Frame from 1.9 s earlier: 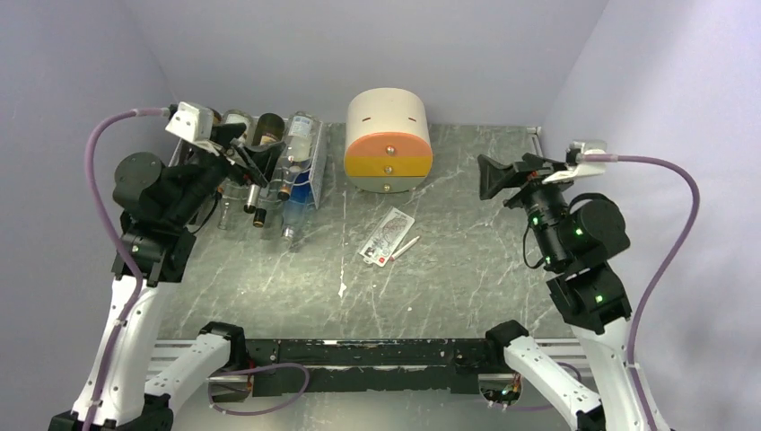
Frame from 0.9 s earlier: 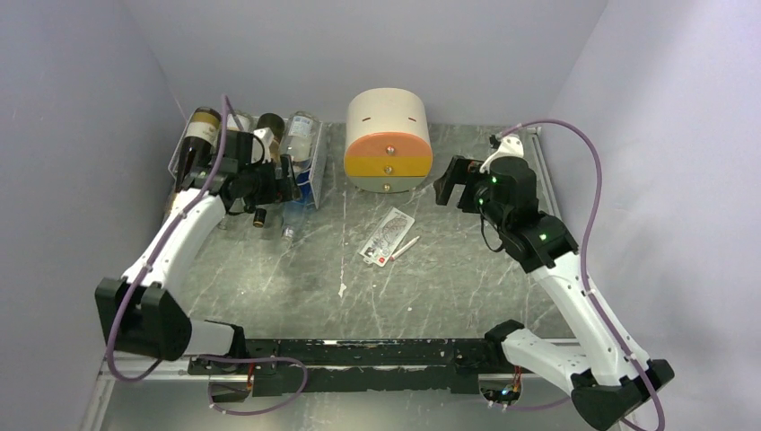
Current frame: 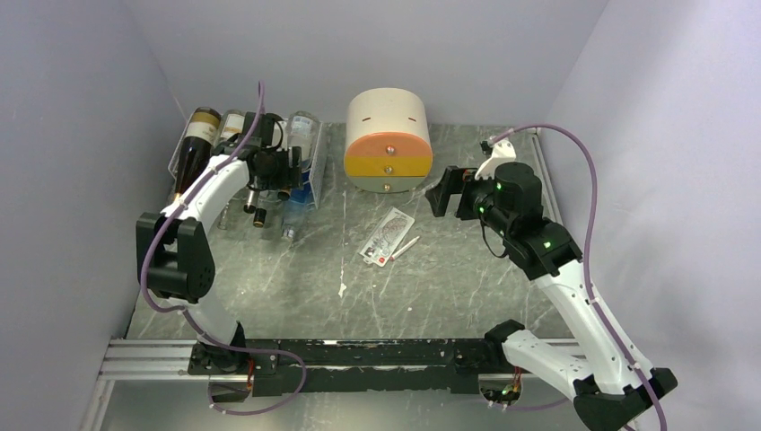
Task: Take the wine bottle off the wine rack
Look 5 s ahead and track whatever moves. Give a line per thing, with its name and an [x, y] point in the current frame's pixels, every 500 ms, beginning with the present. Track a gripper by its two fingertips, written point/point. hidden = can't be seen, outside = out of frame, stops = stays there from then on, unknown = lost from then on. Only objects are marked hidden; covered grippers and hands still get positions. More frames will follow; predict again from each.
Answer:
clear glass bottle: [296, 148] [296, 148] [296, 150] [293, 154] [290, 158] [288, 160] [286, 162] [280, 158] [274, 153] [276, 166] [290, 205]
robot's left gripper: [278, 187]/[303, 188] [287, 183]/[301, 183] [287, 186]/[299, 186] [283, 187]/[293, 184] [290, 195]/[297, 190] [287, 193]/[293, 186] [287, 192]/[290, 184] [282, 191]/[283, 182] [274, 184]/[275, 175] [275, 198]/[277, 190] [285, 240]/[288, 232]
robot's right gripper: [428, 192]/[463, 190] [427, 197]/[463, 195] [427, 197]/[462, 196] [425, 198]/[460, 198] [424, 200]/[459, 200] [422, 200]/[457, 200] [421, 200]/[455, 200] [418, 200]/[452, 199] [413, 201]/[446, 200] [383, 213]/[415, 208] [326, 250]/[354, 234]

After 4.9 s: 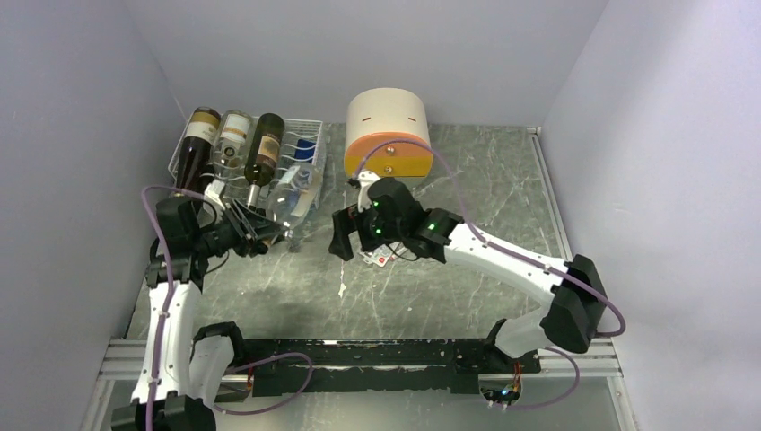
clear glass bottle: [289, 201] [300, 232] [310, 243] [319, 250] [327, 255] [337, 261] [342, 265] [342, 265] [349, 260] [382, 242] [458, 201]
robot's left gripper: [283, 234]/[286, 226] [286, 264]/[293, 256] [289, 269]/[299, 263] [298, 264]/[309, 261] [298, 245]/[322, 241] [278, 212]/[309, 210] [247, 133]/[286, 132] [225, 143]/[266, 139] stops
robot's right gripper: [331, 248]/[359, 233] [311, 250]/[330, 219] [283, 288]/[283, 247] [285, 277]/[290, 244] [296, 262]/[303, 242] [315, 254]/[324, 238] [320, 251]/[340, 231] [323, 239]/[343, 224] [326, 237]/[338, 229] [363, 214]/[376, 207] [461, 163]/[475, 164]

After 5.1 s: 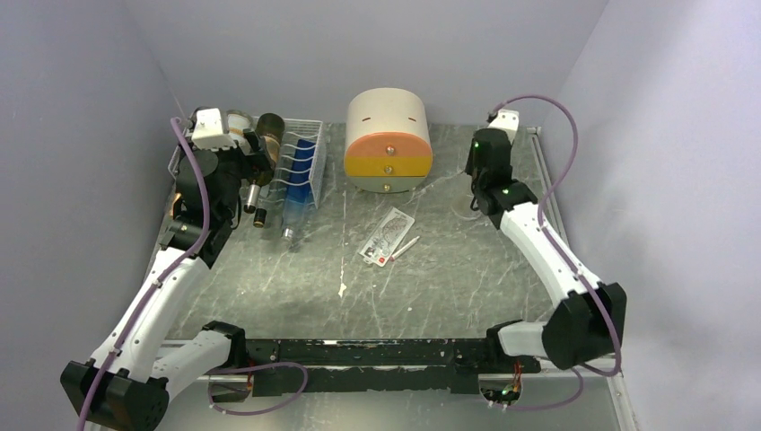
clear glass bottle: [479, 189] [505, 176] [521, 180] [521, 188] stops
robot's left gripper: [221, 142]/[261, 137] [221, 142]/[261, 137] [221, 142]/[261, 137] [222, 142]/[263, 137] [226, 143]/[266, 139] [244, 152]/[282, 150] [256, 189]/[292, 188] [239, 191]/[275, 193] [238, 199]/[261, 202] [248, 199]/[259, 200] [249, 204]/[260, 203]
robot's right gripper: [478, 155]/[491, 157] [512, 140]/[524, 144] [538, 153]/[549, 159] [535, 154]/[550, 162] [531, 122]/[562, 144] [408, 201]/[440, 202] [387, 233]/[415, 225] [398, 221]/[429, 214] [410, 225]/[444, 218] stops

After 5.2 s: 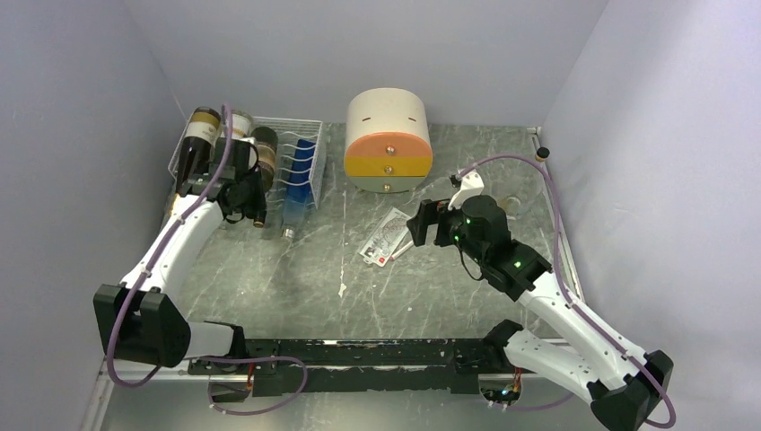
dark green wine bottle with brown label: [260, 163] [255, 164] [267, 163] [274, 168] [290, 193] [309, 237] [311, 247] [312, 249] [313, 252] [320, 257] [338, 247]
robot's left gripper: [252, 205]/[262, 204] [253, 199]/[260, 194] [260, 195]/[264, 188] [255, 186]/[258, 179] [271, 219]/[276, 214] [280, 262]/[287, 258] [279, 264]/[286, 261] [273, 260]/[282, 257] [269, 251]/[284, 247] [211, 201]/[248, 193] [196, 211]/[232, 198]
robot's right gripper: [409, 221]/[442, 215] [408, 221]/[442, 215] [407, 222]/[440, 216] [400, 222]/[434, 214] [369, 226]/[396, 210] [303, 250]/[318, 217] [282, 281]/[282, 242] [269, 273]/[269, 238] [264, 260]/[265, 243] [281, 253]/[285, 239] [313, 224]/[321, 213]

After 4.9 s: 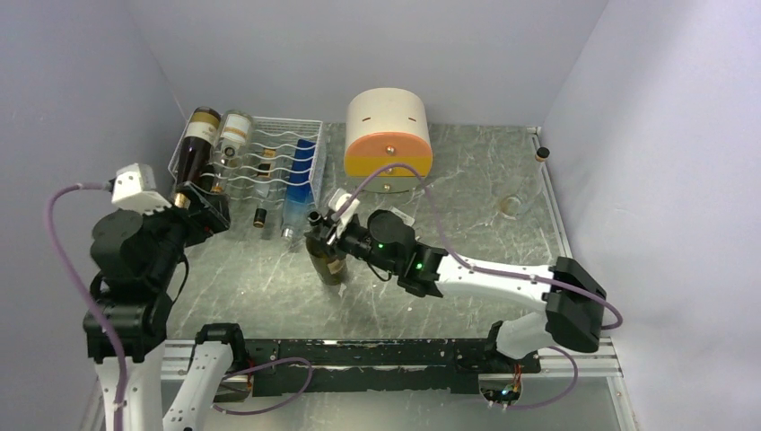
dark green wine bottle with brown label: [326, 254] [390, 218] [462, 194] [483, 180] stops
robot's left gripper: [188, 206]/[226, 193] [224, 230]/[255, 218] [232, 228]/[262, 218] [229, 226]/[258, 217] [227, 225]/[256, 215] [227, 225]/[256, 215] [232, 226]/[261, 215] [240, 220]/[269, 209] [272, 221]/[305, 223] [278, 204]/[308, 215] [281, 204]/[307, 214]
robot's right gripper: [306, 231]/[313, 220] [383, 186]/[395, 181] [473, 158]/[485, 160] [493, 149]/[504, 152] [494, 146]/[505, 149] [486, 128]/[522, 140] [399, 178]/[429, 175] [357, 260]/[380, 243] [374, 253]/[400, 234] [390, 246]/[419, 229] [391, 251]/[421, 235]

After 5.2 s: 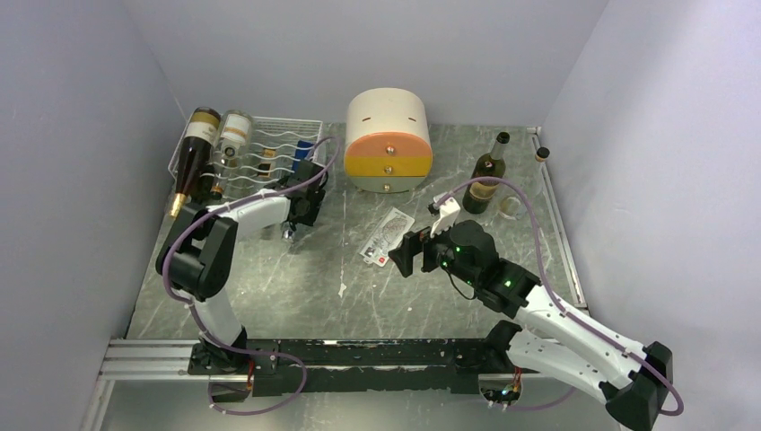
blue square bottle: [298, 189] [295, 205] [294, 229] [298, 252] [297, 263] [295, 266] [299, 265] [313, 260] [377, 241] [445, 221] [491, 207]
robot's left gripper: [283, 209]/[304, 218] [278, 224]/[300, 230] [277, 251]/[300, 252] [276, 274]/[299, 272] [272, 286]/[294, 285] [271, 288]/[293, 287] [265, 277]/[299, 277] [221, 220]/[261, 217] [228, 233]/[266, 228] [246, 238]/[282, 234] [250, 237]/[284, 233]
robot's right gripper: [390, 252]/[419, 236] [387, 250]/[417, 235] [378, 255]/[405, 237] [338, 286]/[351, 250] [294, 290]/[293, 250] [281, 300]/[276, 262] [281, 292]/[280, 262] [294, 271]/[303, 244] [333, 235]/[352, 216] [446, 184]/[472, 187] [507, 194]/[530, 205]

